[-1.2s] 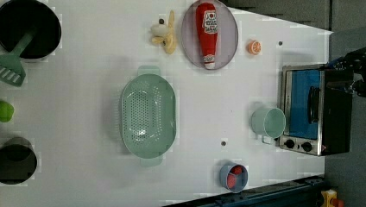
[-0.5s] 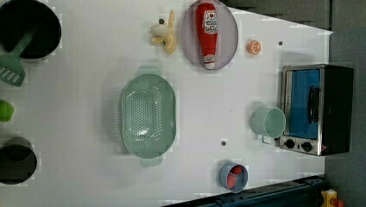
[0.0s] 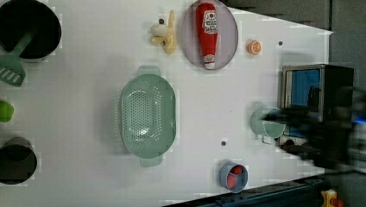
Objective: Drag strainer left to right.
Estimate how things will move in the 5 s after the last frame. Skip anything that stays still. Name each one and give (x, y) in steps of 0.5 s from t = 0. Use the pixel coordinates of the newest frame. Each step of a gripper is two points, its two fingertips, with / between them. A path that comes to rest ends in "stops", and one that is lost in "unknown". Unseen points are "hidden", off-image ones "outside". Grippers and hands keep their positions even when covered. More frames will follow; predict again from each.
green oval strainer: (148, 116) (148, 116) (148, 116) (148, 116) (150, 115) (152, 114) (165, 115) (180, 112) (195, 109) (212, 107) (226, 106)
black robot gripper: (261, 118)/(280, 146) (173, 122)/(188, 153) (152, 106)/(160, 138) (151, 100)/(157, 129) (155, 98)/(160, 126) (160, 95)/(163, 123) (171, 100)/(173, 126) (184, 98)/(187, 123) (200, 94)/(203, 118) (217, 91)/(219, 115) (232, 91)/(234, 114)

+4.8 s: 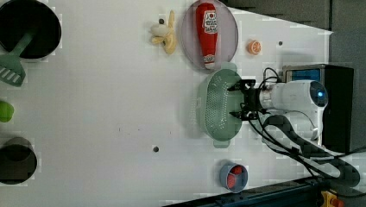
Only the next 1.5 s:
green oval strainer: (221, 105) (233, 107) (240, 109) (244, 110)
black robot gripper: (228, 89)/(229, 113) (238, 93)/(240, 116) (244, 95)/(246, 117) (248, 95)/(249, 118)

